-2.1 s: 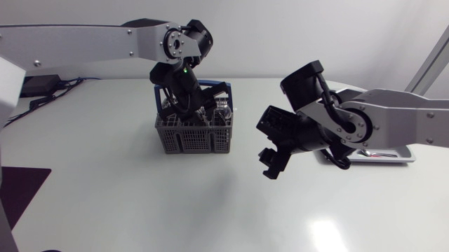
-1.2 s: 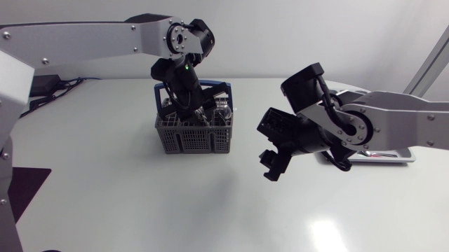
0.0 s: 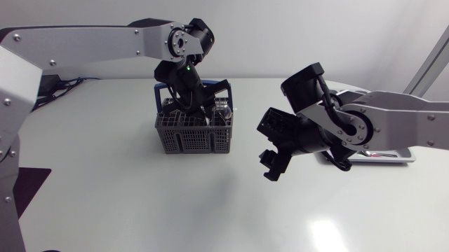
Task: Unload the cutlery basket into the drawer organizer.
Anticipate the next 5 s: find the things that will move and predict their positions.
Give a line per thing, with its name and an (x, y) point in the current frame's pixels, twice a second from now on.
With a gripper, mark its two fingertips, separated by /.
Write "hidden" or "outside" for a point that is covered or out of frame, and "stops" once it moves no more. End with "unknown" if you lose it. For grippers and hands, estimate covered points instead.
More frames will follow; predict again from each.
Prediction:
white plastic spoon: (206, 124) (206, 123) (205, 121) (204, 116) (203, 113) (203, 113) (204, 113) (205, 113) (206, 114) (205, 110) (201, 104)
robot's left gripper: (206, 121)/(208, 120) (206, 120)/(207, 120) (205, 116)/(206, 115) (205, 109)/(206, 109) (202, 104)/(203, 103) (203, 105)/(204, 105) (204, 105)/(205, 104) (206, 106)/(207, 105) (206, 107)/(206, 107) (207, 105)/(208, 105) (203, 94)/(204, 94)

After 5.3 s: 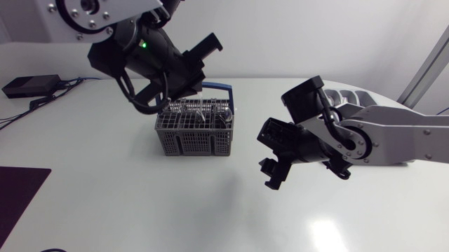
white plastic spoon: (199, 100) (216, 132) (239, 155) (249, 170) (253, 179) (255, 183) (267, 178) (303, 154) (356, 136) (379, 139) (383, 147)
robot's left gripper: (201, 97)/(202, 97) (221, 136)/(222, 136) (247, 161)/(248, 162) (253, 179)/(254, 180) (254, 182)/(255, 182) (254, 182)/(255, 183) (246, 154)/(273, 171) (219, 121)/(250, 121) (199, 128)/(230, 129) (193, 131)/(224, 131) (191, 132)/(222, 132)
robot's right gripper: (260, 167)/(270, 148) (264, 166)/(274, 145) (258, 188)/(264, 162) (254, 195)/(256, 171) (254, 189)/(254, 179) (254, 188)/(254, 187) (258, 189)/(258, 189) (304, 160)/(304, 160) (356, 139)/(356, 139) (382, 151)/(382, 151) (385, 149)/(385, 149)

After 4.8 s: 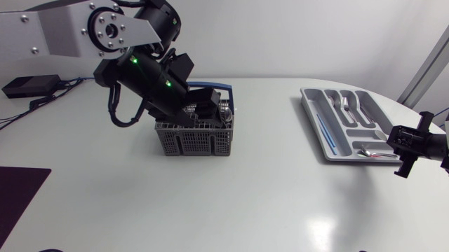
white plastic spoon: (389, 142) (377, 151) (373, 153) (373, 153) hidden hidden hidden hidden hidden hidden hidden
robot's left gripper: (192, 131)/(223, 131) (189, 132)/(220, 132) (182, 136)/(213, 137) (168, 138)/(198, 139) (173, 130)/(201, 129) (176, 126)/(202, 125) (179, 123)/(203, 124) (187, 114)/(205, 115) (191, 119)/(203, 119) (194, 119)/(203, 119) (198, 121)/(203, 121)
robot's right gripper: (387, 145)/(387, 145) (386, 153)/(387, 148) (385, 144)/(389, 132) (344, 133)/(351, 117) (298, 138)/(306, 123) (264, 156)/(271, 141) (245, 152)/(253, 137) (239, 155)/(247, 140) stops

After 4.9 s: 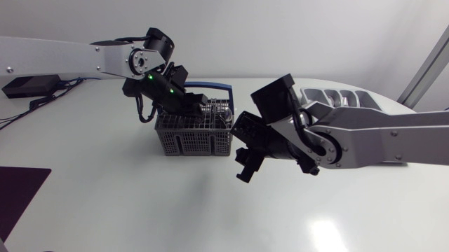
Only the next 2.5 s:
small metal utensil: (200, 126) (200, 126) (200, 126) (201, 125) (199, 117) (198, 109)
robot's left gripper: (196, 120)/(203, 120) (201, 121)/(204, 121) (203, 119)/(203, 119) (200, 116)/(201, 116) (199, 109)/(199, 109) (196, 100)/(197, 100)

